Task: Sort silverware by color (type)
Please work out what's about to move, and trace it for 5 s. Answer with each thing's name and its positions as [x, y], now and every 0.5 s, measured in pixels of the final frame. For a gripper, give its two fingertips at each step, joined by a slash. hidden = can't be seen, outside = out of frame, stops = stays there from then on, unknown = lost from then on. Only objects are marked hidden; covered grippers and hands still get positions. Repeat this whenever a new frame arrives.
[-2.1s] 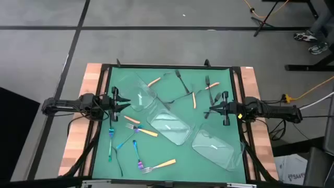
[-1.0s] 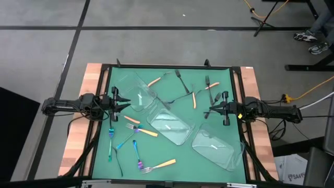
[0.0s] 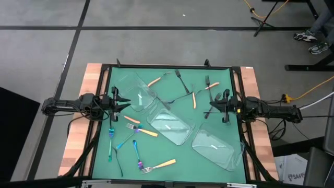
robot's right gripper: [210, 103]/[210, 103] [213, 100]/[213, 95] [218, 97]/[219, 89] [213, 93]/[215, 86] [208, 102]/[210, 95] [216, 111]/[218, 104] [219, 114]/[220, 107] [220, 116]/[221, 109] [215, 117]/[216, 111] [212, 113]/[214, 107] [211, 112]/[212, 109]

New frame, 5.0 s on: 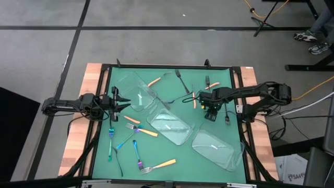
iridescent fork: [219, 112] [219, 113] [219, 114] [217, 110] hidden hidden hidden [172, 119] [172, 124] stops
robot's right gripper: [211, 112]/[212, 109] [211, 111]/[211, 111] [211, 111]/[211, 111] [207, 106]/[207, 106] [196, 94]/[196, 94] [179, 90]/[179, 90] [165, 105]/[165, 105] [161, 115]/[161, 115] [164, 120]/[164, 120] [165, 123]/[165, 123] [165, 123]/[165, 123]

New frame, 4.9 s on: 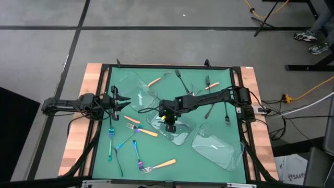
robot's left gripper: [131, 99]/[131, 102] [131, 99]/[131, 102] [131, 99]/[131, 102] [130, 99]/[130, 102] [129, 101]/[129, 104] [128, 99]/[127, 103] [131, 99]/[130, 106] [130, 102]/[129, 109] [127, 109]/[127, 116] [128, 112]/[127, 118] [127, 113]/[127, 120]
robot's right gripper: [165, 123]/[165, 123] [165, 123]/[165, 123] [165, 124]/[165, 122] [165, 124]/[165, 121] [164, 118]/[164, 115] [167, 111]/[167, 108] [173, 107]/[173, 103] [181, 100]/[181, 96] [187, 96]/[188, 93] stops

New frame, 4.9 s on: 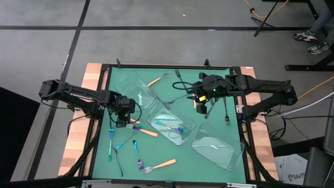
wooden-handled fork: [127, 118] [127, 118] [127, 118] [127, 118] [127, 118] [127, 117] [128, 116] [129, 116] [131, 108] [134, 96] [137, 84]
clear plastic container: [136, 91] [136, 91] [136, 91] [136, 91] [136, 91] [136, 91] [135, 89] [134, 87] stops
robot's left gripper: [127, 113]/[127, 119] [123, 113]/[125, 119] [122, 114]/[124, 120] [122, 116]/[123, 120] [123, 116]/[123, 119] [123, 117]/[123, 117] [124, 118]/[124, 119] [125, 119]/[125, 119] [129, 116]/[129, 116] [134, 98]/[134, 98] [133, 82]/[133, 82]

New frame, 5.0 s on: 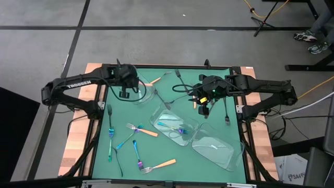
robot's left gripper: [133, 82]/[133, 82] [134, 84]/[134, 84] [134, 84]/[134, 85] [135, 84]/[135, 85] [134, 88]/[134, 88] [135, 88]/[134, 89] [135, 86]/[135, 86] [136, 82]/[136, 83] [140, 86]/[139, 87] [141, 90]/[141, 91] [141, 90]/[141, 91]
robot's right gripper: [189, 99]/[189, 96] [189, 99]/[189, 96] [189, 99]/[189, 96] [189, 99]/[189, 96] [189, 99]/[189, 96] [189, 99]/[189, 96] [189, 99]/[189, 96] [189, 97]/[190, 93] [199, 80]/[201, 77] [211, 78]/[213, 77] [209, 86]/[211, 86]

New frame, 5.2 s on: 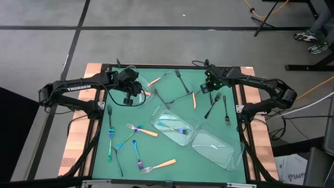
black fork: [210, 91] [210, 91] [210, 91] [210, 91] [210, 90] [207, 87] [202, 104] [204, 124] [212, 140] [213, 143] [214, 144]
robot's right gripper: [209, 88]/[211, 87] [209, 89]/[211, 88] [208, 91]/[211, 90] [210, 91]/[210, 91] [210, 90]/[210, 90] [208, 86]/[208, 86] [197, 101]/[197, 101] [204, 126]/[204, 126] [211, 143]/[211, 143] [213, 145]/[213, 145] [214, 145]/[214, 145]

